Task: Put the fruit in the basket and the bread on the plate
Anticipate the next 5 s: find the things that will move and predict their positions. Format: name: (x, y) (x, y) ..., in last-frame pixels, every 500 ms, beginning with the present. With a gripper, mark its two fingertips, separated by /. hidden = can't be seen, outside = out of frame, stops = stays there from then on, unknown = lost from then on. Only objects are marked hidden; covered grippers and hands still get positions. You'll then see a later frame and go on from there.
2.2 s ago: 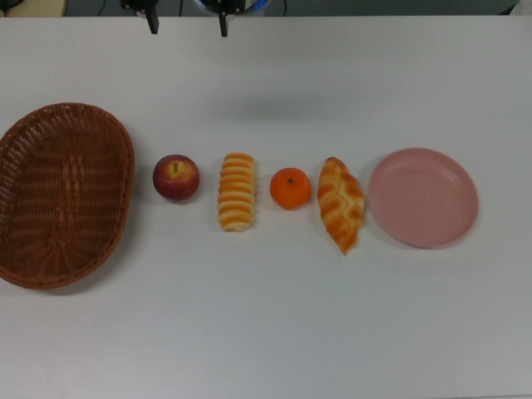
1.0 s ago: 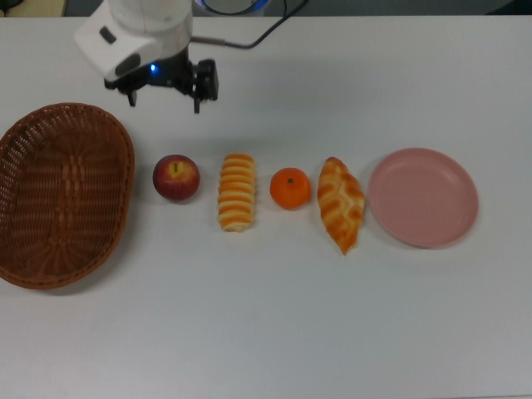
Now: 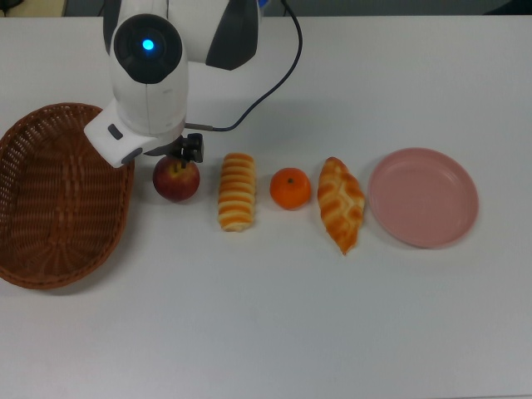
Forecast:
red apple: (176, 178) (175, 178) (175, 179) (167, 184) (128, 195) (71, 213) (74, 216) stops
gripper: (129, 157)/(181, 164) (147, 171)/(197, 176) (150, 176)/(194, 180) (156, 174)/(204, 182) (93, 180)/(138, 195) (52, 199)/(92, 217) (47, 203)/(92, 223) (117, 205)/(167, 222) (198, 194)/(247, 205) (274, 177)/(322, 184) (216, 178)/(262, 190)

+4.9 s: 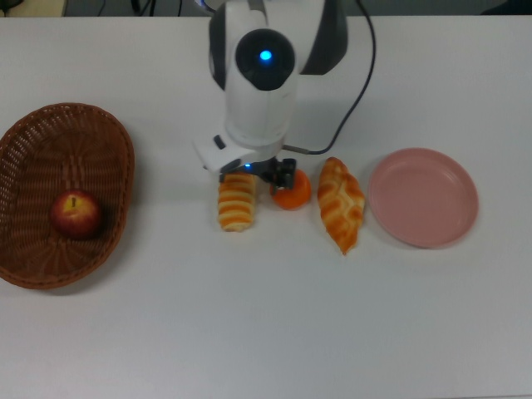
striped bread roll: (237, 192) (237, 192) (219, 193) (294, 175) (381, 173) (398, 187) stops
orange: (290, 189) (290, 189) (290, 189) (290, 189) (290, 189) (290, 189) (290, 189) (290, 189) (287, 189) (270, 193) (182, 195)
gripper: (227, 179)/(274, 191) (216, 177)/(260, 188) (213, 183)/(234, 189) (292, 165)/(313, 167) (368, 165)/(389, 163) (376, 176)/(416, 171) (350, 168)/(400, 166) (279, 169)/(329, 173) (271, 179)/(318, 182) (256, 182)/(293, 187) (174, 189)/(216, 200)

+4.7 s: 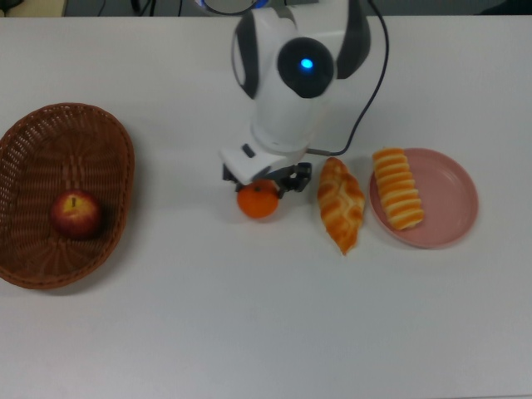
orange: (258, 198) (140, 194) (81, 165) (92, 163) (90, 164) (86, 166) stops
pointed croissant: (341, 204) (341, 204) (341, 204) (341, 204) (341, 204) (341, 204) (341, 204) (341, 205) (341, 205) (354, 199) (424, 172)
gripper: (239, 188)/(277, 195) (128, 181)/(170, 194) (63, 153)/(104, 166) (64, 141)/(106, 155) (124, 148)/(178, 157) (265, 161)/(317, 159) (302, 176)/(351, 173) (312, 189)/(351, 187) (320, 193)/(334, 193) (347, 182)/(356, 182) (420, 153)/(428, 152)

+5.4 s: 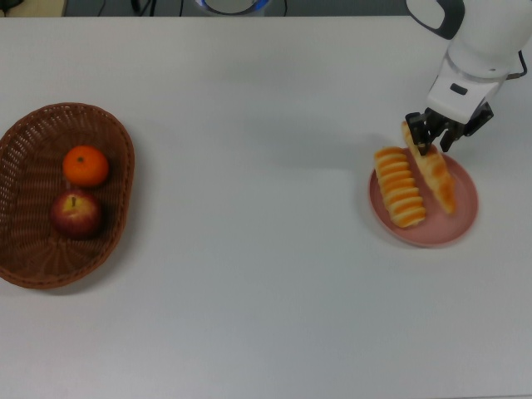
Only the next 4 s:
gripper: (423, 151)/(444, 148) (402, 133)/(452, 128) (268, 75)/(328, 84) (180, 33)/(241, 46) (179, 25)/(242, 37) (187, 39)/(249, 49) (188, 40)/(250, 49) (185, 39)/(247, 49) (182, 40)/(244, 47)

